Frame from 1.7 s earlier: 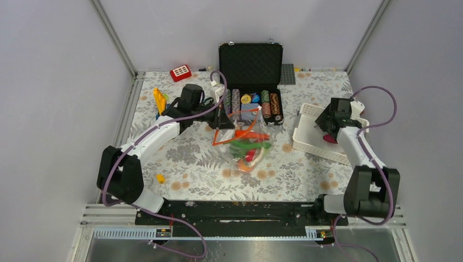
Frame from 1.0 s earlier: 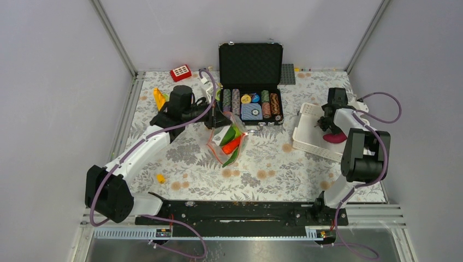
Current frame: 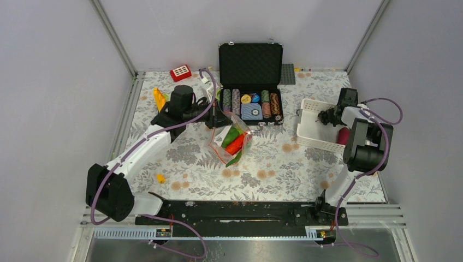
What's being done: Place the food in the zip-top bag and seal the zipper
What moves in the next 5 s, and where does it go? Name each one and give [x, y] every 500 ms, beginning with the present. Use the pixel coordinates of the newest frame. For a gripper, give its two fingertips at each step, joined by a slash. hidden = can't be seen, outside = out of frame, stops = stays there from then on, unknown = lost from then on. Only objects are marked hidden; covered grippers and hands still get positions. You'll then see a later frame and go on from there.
clear zip-top bag with toy food: [230, 140] [230, 140] [232, 139] [234, 139] [235, 140] [235, 140] [239, 141] [241, 143] [244, 144] [242, 145] [246, 147]
dark grape bunch: [325, 117] [325, 117] [322, 110] [296, 111] [263, 125] [255, 138] [249, 138] [246, 138] [248, 141] stops
left gripper: [231, 124]/[231, 122] [231, 124]/[231, 122] [233, 122]/[234, 120] [237, 120]/[238, 118] [240, 119]/[241, 117] [241, 119]/[242, 117] [244, 123]/[245, 121] [245, 126]/[245, 124] [245, 127]/[245, 125] [245, 128]/[245, 126] [239, 128]/[241, 126]
right gripper: [324, 113]/[326, 122] [324, 113]/[326, 121] [323, 109]/[325, 115] [300, 110]/[301, 114] [268, 121]/[270, 125] [258, 133]/[260, 136] [251, 133]/[253, 138] [246, 133]/[249, 140] [244, 135]/[252, 144] [255, 135]/[263, 148] [258, 135]/[264, 145]

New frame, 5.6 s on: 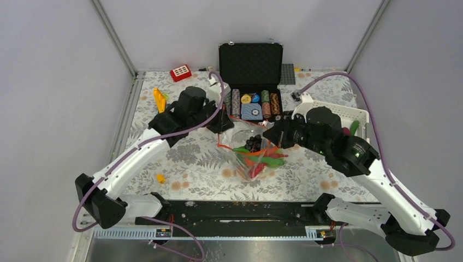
clear zip-top bag with toy food: [251, 149] [250, 153] [250, 154] [251, 155] [253, 156] [252, 157] [251, 158] [246, 156] [237, 150] [236, 149] [231, 148]
dark grape bunch: [253, 143] [254, 147] [252, 146] [252, 149] [252, 153] [250, 154] [248, 155] [243, 154] [234, 147] [234, 147] [229, 147]
left gripper: [230, 129]/[233, 126] [232, 142]/[246, 137] [241, 153]/[255, 149] [243, 161]/[258, 150] [244, 169]/[260, 151] [242, 170]/[258, 152] [241, 170]/[254, 153] [238, 160]/[249, 147] [233, 136]/[239, 129] [220, 128]/[223, 121] [228, 130]/[231, 124]
right gripper: [263, 133]/[265, 136] [265, 139]/[267, 142] [262, 137]/[264, 140] [263, 137]/[265, 140] [265, 137]/[267, 140] [266, 138]/[272, 145] [267, 140]/[276, 152] stops

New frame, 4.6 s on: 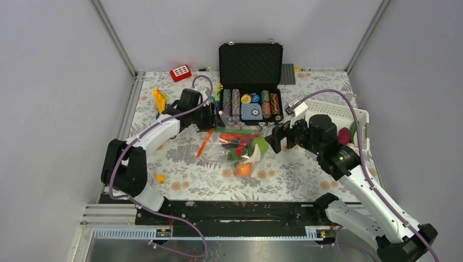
clear zip-top bag with toy food: [236, 149] [230, 147] [229, 150] [234, 160] [239, 169] [239, 170] [238, 172] [240, 175] [246, 178] stops
dark grape bunch: [234, 147] [227, 147] [224, 148] hidden hidden hidden hidden hidden [256, 181] stops
left gripper: [219, 128]/[223, 121] [230, 130]/[233, 125] [237, 138]/[240, 134] [239, 153]/[243, 148] [242, 167]/[245, 162] [242, 168]/[245, 163] [239, 170]/[243, 160] [235, 168]/[237, 155] [236, 160]/[234, 153] [251, 163]/[254, 159] [258, 163]/[261, 159]
right gripper: [265, 138]/[277, 153] [262, 139]/[276, 154] [259, 142]/[271, 156] [258, 146]/[262, 160] [257, 150]/[254, 163] [254, 154]/[251, 162] [254, 157]/[253, 162] [256, 161]/[256, 164] [261, 165]/[260, 168] [262, 161]/[261, 164] [263, 161]/[262, 164]

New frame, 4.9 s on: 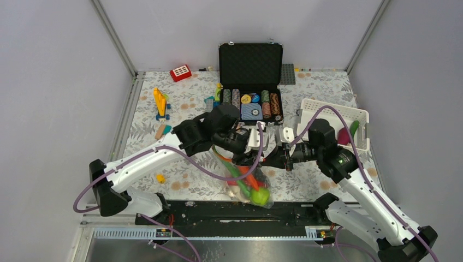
clear zip-top bag with toy food: [245, 179] [245, 177] [246, 175] [247, 170] [248, 165] [250, 160] [243, 159] [229, 162] [220, 156] [203, 148] [203, 148]
dark grape bunch: [256, 179] [256, 177] [256, 173] [254, 167] [253, 160] [251, 154] [241, 156] [224, 165] [217, 158] [203, 151] [203, 151]
left gripper: [258, 163]/[261, 159] [258, 162]/[262, 158] [255, 160]/[258, 157] [245, 159]/[248, 156] [235, 157]/[237, 154] [224, 156]/[226, 153] [211, 164]/[213, 161] [196, 179]/[197, 175] [190, 162]/[192, 157] [179, 138]/[177, 128] [174, 124]/[161, 103]
right gripper: [263, 161]/[262, 164] [264, 160]/[263, 163] [266, 157]/[266, 160] [271, 149]/[271, 152] [275, 142]/[276, 145] [279, 134]/[280, 137] [287, 128]/[289, 135] [291, 125]/[297, 141] [284, 125]/[290, 142] [300, 114]/[297, 133] [318, 111]/[307, 133]

